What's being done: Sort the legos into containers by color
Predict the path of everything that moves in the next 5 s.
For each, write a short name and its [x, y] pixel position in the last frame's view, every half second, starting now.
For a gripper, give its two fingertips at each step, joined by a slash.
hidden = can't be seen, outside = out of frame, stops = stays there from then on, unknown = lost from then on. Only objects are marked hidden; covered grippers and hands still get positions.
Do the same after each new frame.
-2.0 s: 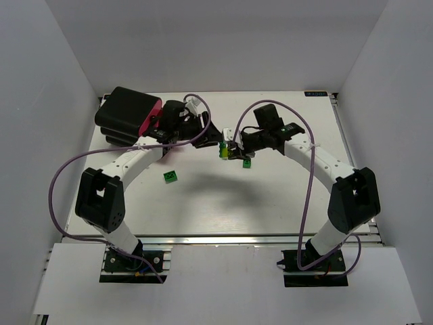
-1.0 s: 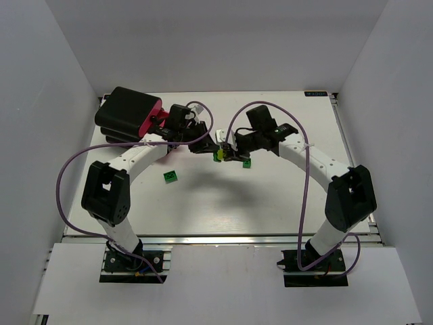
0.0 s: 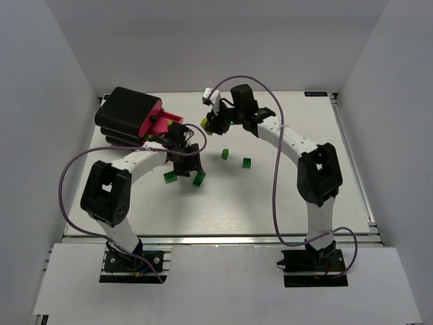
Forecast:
lime lego brick: [206, 126] [180, 115] [158, 121] hidden [166, 130] hidden hidden [156, 126] hidden hidden hidden
pink drawer with black knob: [161, 131] [161, 131] [161, 131] [161, 131] [161, 131] [161, 131] [158, 129] [154, 128] [150, 126] [145, 124] [144, 124]
robot's left gripper: [191, 175]/[203, 172] [156, 170]/[164, 166] [136, 185]/[144, 178] [135, 181]/[144, 174] [149, 172]/[150, 172] [184, 156]/[186, 156] [172, 144]/[184, 146] [164, 141]/[180, 144] [158, 139]/[176, 142] [150, 135]/[168, 137] [150, 131]/[161, 132]
robot's right gripper: [205, 128]/[208, 122] [178, 117]/[181, 112] [151, 128]/[154, 122] [153, 129]/[159, 119] [166, 102]/[166, 102] [223, 115]/[223, 115] [240, 118]/[240, 118] [244, 120]/[244, 120] stops

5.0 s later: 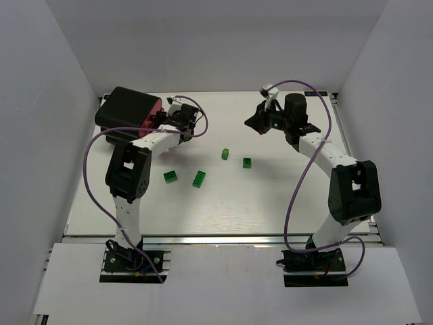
pink drawer with black knob: hidden hidden [147, 132] [147, 132] [147, 132] [147, 132] [155, 135] [159, 137] stops
robot's left gripper: [150, 131]/[161, 132] [165, 133]/[165, 133] [158, 146]/[167, 146] [154, 143]/[164, 143] [157, 139]/[164, 138] [158, 139]/[163, 138] [172, 145]/[177, 145] [176, 147]/[187, 146] [186, 155]/[200, 153] [168, 182]/[188, 176] [160, 182]/[177, 177]
robot's right gripper: [245, 122]/[245, 122] [245, 122]/[245, 122] [245, 122]/[245, 122] [248, 117]/[248, 117] [249, 116]/[249, 116] [249, 116]/[249, 116] [249, 117]/[249, 117] [244, 127]/[249, 121] [244, 129]/[249, 123] [242, 131]/[247, 125] [242, 133]/[247, 126]

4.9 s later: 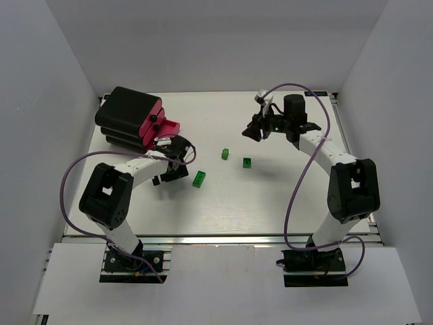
small green lego piece: [225, 154] [225, 154] [225, 154] [225, 154] [225, 154] hidden hidden [160, 137] stops
robot's left gripper: [159, 182]/[178, 177] [163, 174]/[174, 171] [155, 145]/[167, 144] [149, 145]/[165, 144] [160, 136]/[172, 133] [159, 160]/[176, 153] [146, 170]/[163, 161] [138, 168]/[155, 157] [136, 171]/[152, 160] [144, 169]/[160, 160] [182, 184]/[195, 182]
robot's right gripper: [242, 133]/[247, 126] [243, 134]/[248, 127] [243, 134]/[248, 127] [243, 134]/[248, 127] [230, 150]/[237, 137] [226, 163]/[231, 148] [216, 154]/[218, 147] [161, 129]/[164, 124] [158, 137]/[162, 131] [157, 137]/[163, 129] [213, 117]/[221, 109]

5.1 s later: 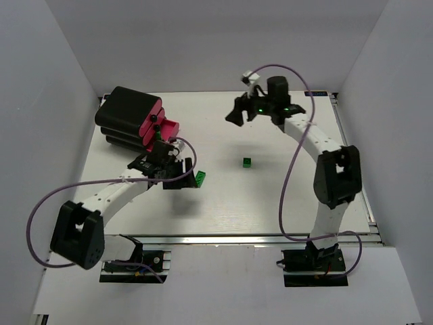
long green lego brick: [199, 179] [199, 179] [198, 175] hidden hidden hidden [162, 139] [162, 139] hidden hidden hidden
square green lego brick: [247, 162] [247, 162] [247, 162] [247, 162] [247, 162] [247, 162] [247, 162] hidden [156, 142] stops
robot's left gripper: [183, 187]/[197, 186] [196, 180]/[210, 183] [190, 171]/[197, 172] [163, 134]/[169, 135] [152, 134]/[165, 135] [168, 129]/[177, 129] [172, 157]/[189, 154] [160, 167]/[176, 160] [143, 179]/[157, 168] [137, 185]/[151, 173] [139, 184]/[154, 172]
robot's right gripper: [224, 119]/[235, 109] [246, 144]/[255, 135] [251, 142]/[258, 134] [254, 143]/[255, 141] [253, 146]/[257, 141] [249, 157]/[256, 149] [246, 168]/[251, 154] [241, 164]/[241, 157] [177, 140]/[178, 133] [154, 138]/[158, 131] [152, 139]/[159, 127]

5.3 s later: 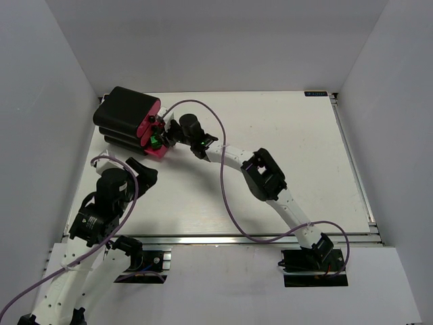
robot's left gripper: [140, 182]/[155, 170] [150, 173]/[150, 173] [148, 157]/[148, 157] [151, 143]/[151, 143] [146, 142]/[146, 142] [150, 146]/[150, 146] [150, 142]/[156, 139] [153, 140]/[163, 135] [154, 139]/[166, 135] [157, 115]/[157, 115] [188, 135]/[188, 135]
robot's right gripper: [156, 136]/[160, 129] [180, 111]/[180, 111] [207, 129]/[207, 129] [227, 127]/[227, 127] [235, 124]/[235, 124] [237, 123]/[237, 123] [237, 123]/[237, 123] stops

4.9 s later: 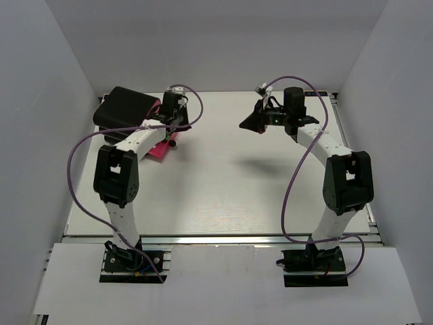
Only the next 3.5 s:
pink drawer with black knob: [158, 139] [154, 137] [148, 135] [147, 134] stops
robot's left gripper: [187, 126]/[187, 126] [173, 138]/[175, 138] [161, 134]/[174, 135] [170, 136]/[170, 136] [163, 145]/[169, 146] [164, 141]/[166, 141] [160, 140]/[170, 141] [176, 136]/[195, 137]
robot's right gripper: [240, 125]/[240, 125] [242, 124]/[242, 124] [243, 124]/[243, 124] [243, 124]/[243, 124] [244, 124]/[244, 124] [245, 125]/[245, 125] [245, 125]/[245, 125] [244, 133]/[252, 124]

